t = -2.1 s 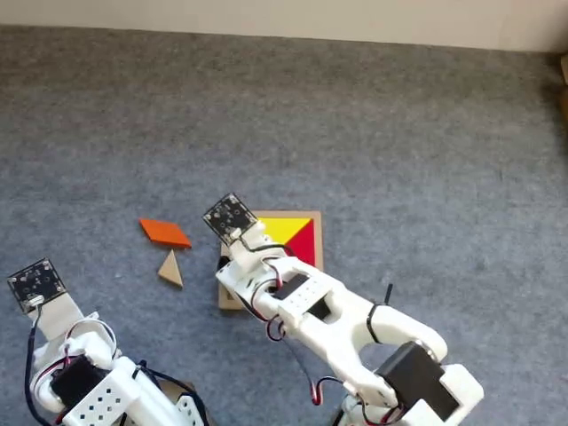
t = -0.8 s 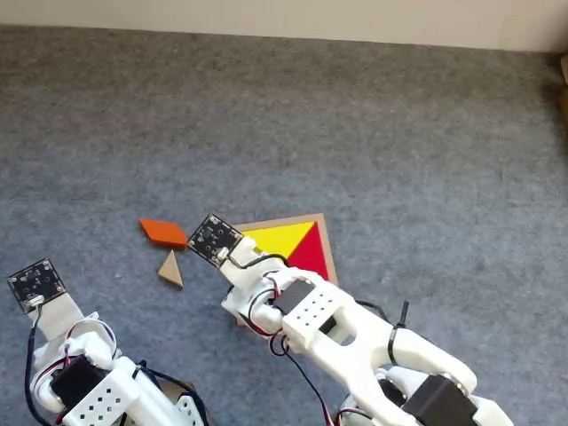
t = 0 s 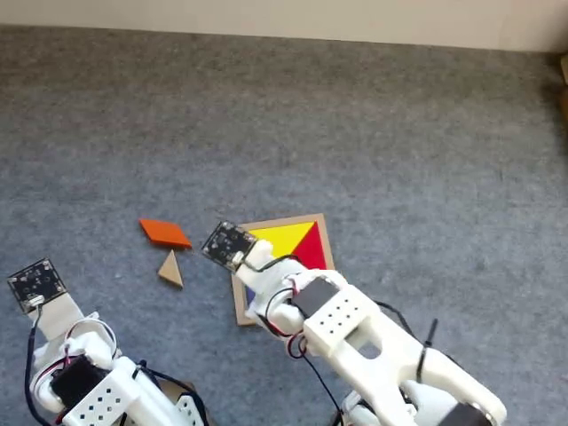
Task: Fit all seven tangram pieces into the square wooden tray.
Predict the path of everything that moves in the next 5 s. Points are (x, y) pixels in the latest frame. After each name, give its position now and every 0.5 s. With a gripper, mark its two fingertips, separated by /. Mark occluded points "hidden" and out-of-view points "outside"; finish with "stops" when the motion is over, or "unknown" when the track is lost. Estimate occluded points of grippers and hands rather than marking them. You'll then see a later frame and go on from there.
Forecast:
left gripper: (60, 345)/(70, 339) (60, 345)/(70, 339) (60, 345)/(70, 339) (60, 345)/(70, 339) (60, 345)/(70, 339) (60, 345)/(70, 339) (60, 345)/(70, 339) (63, 342)/(73, 336) (73, 335)/(83, 330) (98, 318)/(108, 316) (102, 315)/(112, 314)
right gripper: (257, 289)/(267, 276) (272, 266)/(287, 254) (281, 248)/(297, 239) (313, 238)/(327, 231) (334, 249)/(346, 247) (339, 272)/(351, 270) (343, 295)/(357, 294) (344, 300)/(358, 299) stops

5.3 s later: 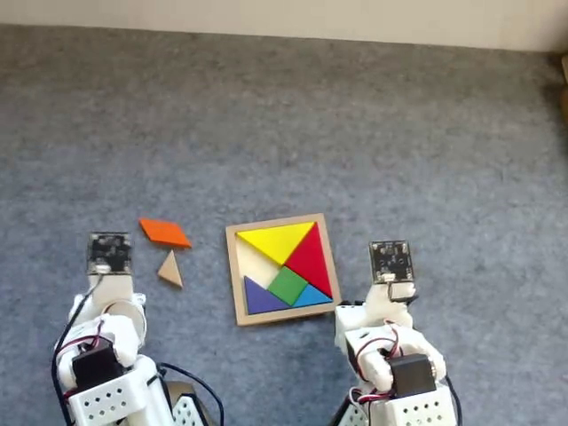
left gripper: (104, 313)/(115, 313) (112, 310)/(122, 312) (112, 304)/(123, 308) (114, 284)/(142, 293) (118, 260)/(169, 274) (120, 238)/(173, 262) (127, 230)/(177, 256) (134, 235)/(183, 242) (141, 244)/(190, 228) (147, 248)/(194, 230) (149, 245)/(192, 234)

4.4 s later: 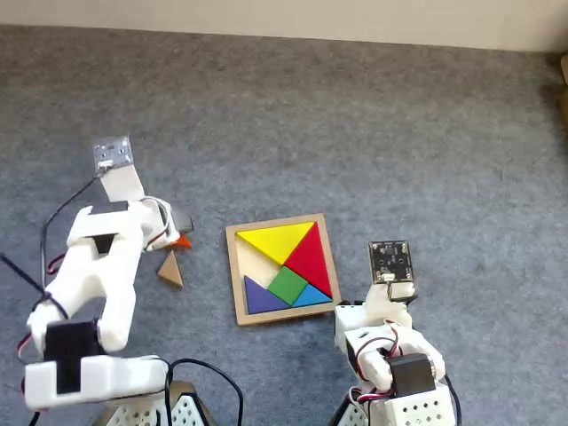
orange parallelogram: (165, 233) (165, 233) (160, 234) (155, 225) (155, 225) (155, 225) (156, 224) (158, 224) (160, 223) (171, 224) (215, 229)
left gripper: (146, 248)/(193, 230) (149, 247)/(194, 234) (146, 234)/(177, 234) (138, 221)/(166, 226) (138, 219)/(169, 228) (142, 229)/(184, 239) (144, 227)/(183, 237) (146, 223)/(181, 232) (148, 220)/(178, 227) (158, 219)/(185, 223) (202, 224)/(229, 222)

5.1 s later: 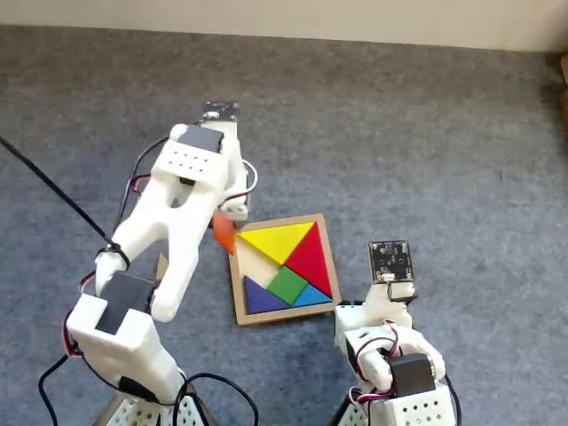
orange parallelogram: (224, 230) (248, 257) stops
small tan triangle: (168, 272) (168, 272) (168, 272) (168, 272) (168, 272) (168, 272) (168, 272) (168, 272) (162, 268) (157, 263) (163, 264)
left gripper: (211, 225)/(238, 222) (229, 259)/(257, 243) (231, 259)/(259, 243) (233, 257)/(286, 236) (206, 265)/(247, 252) (180, 273)/(209, 268) (157, 280)/(181, 276) (153, 280)/(189, 262) (150, 279)/(185, 259) (152, 278)/(179, 260) (157, 278)/(175, 265)

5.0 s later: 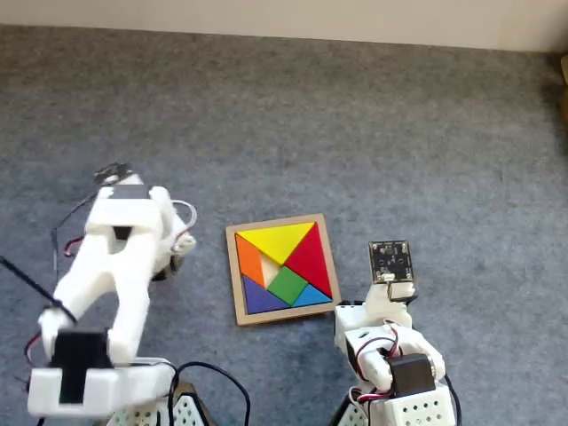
small tan triangle: (163, 264) hidden hidden hidden (308, 238) (310, 237) (303, 242) (291, 252) (284, 260) (289, 262) (292, 261)
left gripper: (157, 278)/(175, 265) (217, 250)/(237, 241) (246, 252)/(266, 244) (274, 254)/(295, 246) (283, 245)/(305, 238) (284, 241)/(305, 231) (282, 243)/(305, 234) (274, 254)/(297, 245) (270, 260)/(294, 251) (277, 261)/(301, 253) (280, 262)/(304, 254)

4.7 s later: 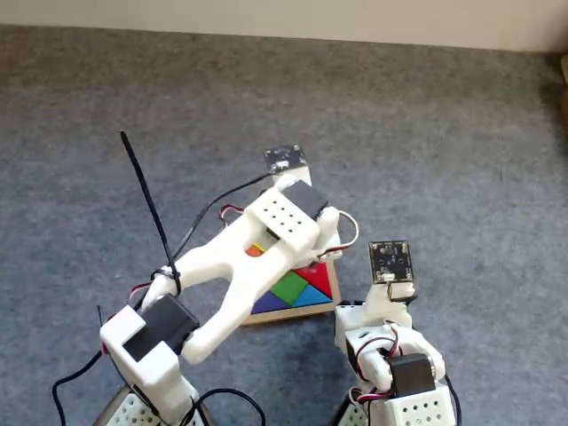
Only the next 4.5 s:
small tan triangle: (293, 262) (292, 260) (290, 259) (292, 255) (297, 249) (288, 247) (280, 244) (272, 265) stops
left gripper: (281, 263)/(305, 255) (280, 261)/(304, 253) (278, 259)/(302, 251) (280, 255)/(304, 247) (283, 249)/(307, 240) (272, 246)/(295, 236) (261, 244)/(284, 231) (258, 267)/(279, 258) (258, 265)/(278, 255) (260, 257)/(284, 248)

